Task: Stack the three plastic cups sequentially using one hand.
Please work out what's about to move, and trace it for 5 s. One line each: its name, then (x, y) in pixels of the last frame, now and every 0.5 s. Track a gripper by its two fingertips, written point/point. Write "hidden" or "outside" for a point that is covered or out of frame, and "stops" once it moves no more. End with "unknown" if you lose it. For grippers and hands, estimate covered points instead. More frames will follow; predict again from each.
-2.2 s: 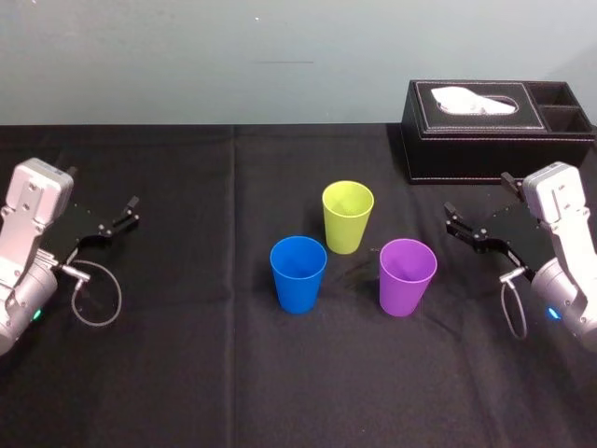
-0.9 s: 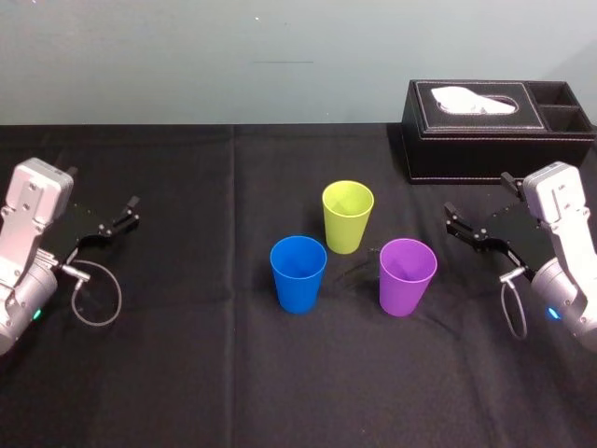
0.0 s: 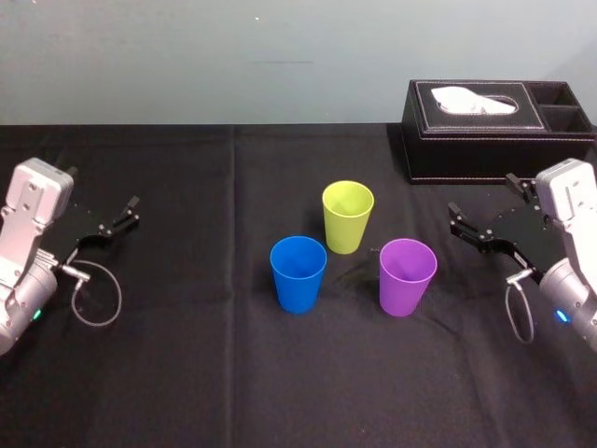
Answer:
robot's right gripper: (453, 205)/(506, 180) (472, 213)/(527, 188) (473, 253)/(525, 222) (453, 288)/(501, 253) (422, 300)/(468, 266) (408, 305)/(453, 272) (397, 307)/(441, 274) (392, 299)/(437, 269) (387, 293)/(432, 263) (381, 284)/(425, 256) (379, 284)/(422, 257)

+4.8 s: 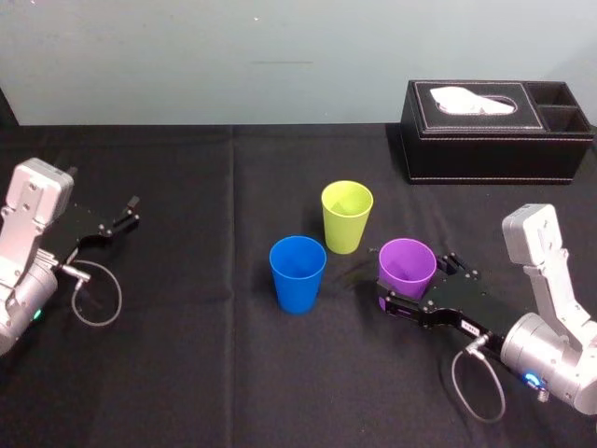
purple plastic cup: (406, 275) (406, 275) (406, 274) (408, 272) (419, 241) (381, 208) (336, 203) (314, 213) (306, 219) (298, 225) (296, 230)
robot's right gripper: (378, 284)/(422, 256) (381, 283)/(420, 258) (385, 280)/(417, 260) (385, 279)/(417, 259) (397, 245)/(432, 225) (354, 211)/(390, 185) (308, 211)/(342, 182) (289, 224)/(322, 195) (281, 232)/(313, 203) (278, 234)/(309, 205) (275, 239)/(305, 210)

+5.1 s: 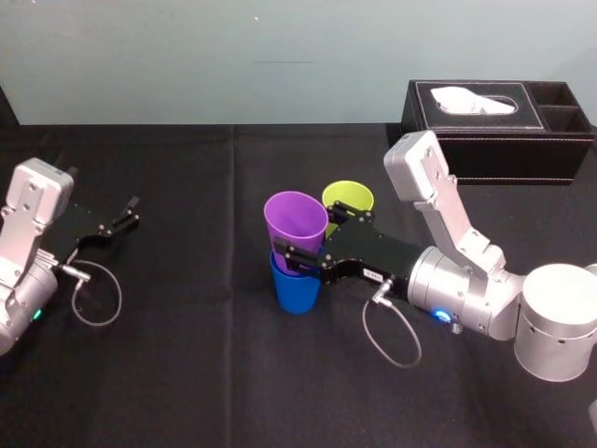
purple plastic cup: (296, 231) (298, 235) (298, 249) (298, 263) stops
robot's right gripper: (275, 241)/(305, 211) (277, 244)/(307, 215) (274, 248)/(312, 212) (273, 249)/(314, 210) (297, 231)/(342, 194) (357, 221)/(404, 192) (358, 242)/(402, 215) (344, 248)/(386, 222) (337, 245)/(378, 219) (330, 235)/(370, 207) (323, 231)/(362, 203)

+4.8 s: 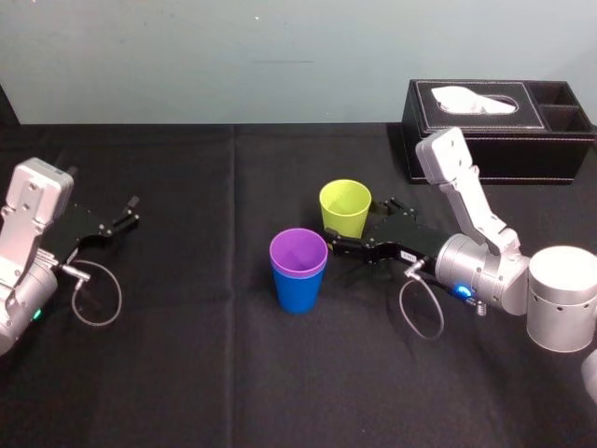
lime green plastic cup: (344, 214) (343, 213) (342, 213) (341, 213) (341, 213) (342, 211) (352, 196) (344, 184) (323, 189) (303, 204) (297, 216)
robot's right gripper: (326, 232)/(366, 205) (322, 229)/(361, 201) (319, 225)/(358, 197) (320, 223)/(357, 197) (324, 220)/(353, 200) (324, 220)/(353, 200) (339, 202)/(370, 181) (333, 187)/(366, 161) (302, 200)/(334, 170) (283, 219)/(315, 187) (278, 231)/(309, 199)

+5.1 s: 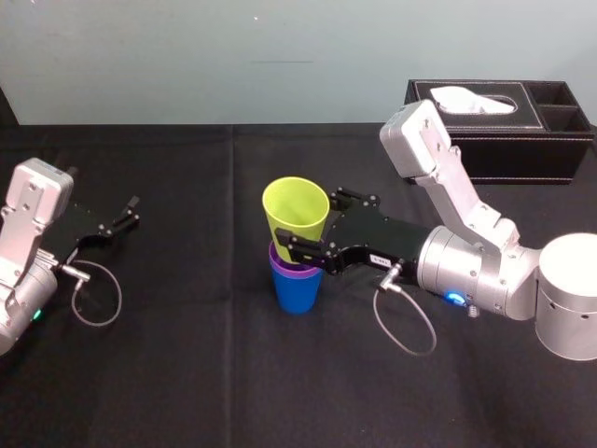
lime green plastic cup: (296, 219) (297, 224) (297, 228) (298, 234) (298, 260) stops
robot's right gripper: (278, 232)/(308, 200) (279, 237)/(309, 205) (280, 241)/(309, 210) (277, 243)/(312, 208) (275, 246)/(316, 205) (282, 237)/(324, 196) (336, 214)/(381, 175) (373, 223)/(418, 185) (388, 236)/(434, 204) stops

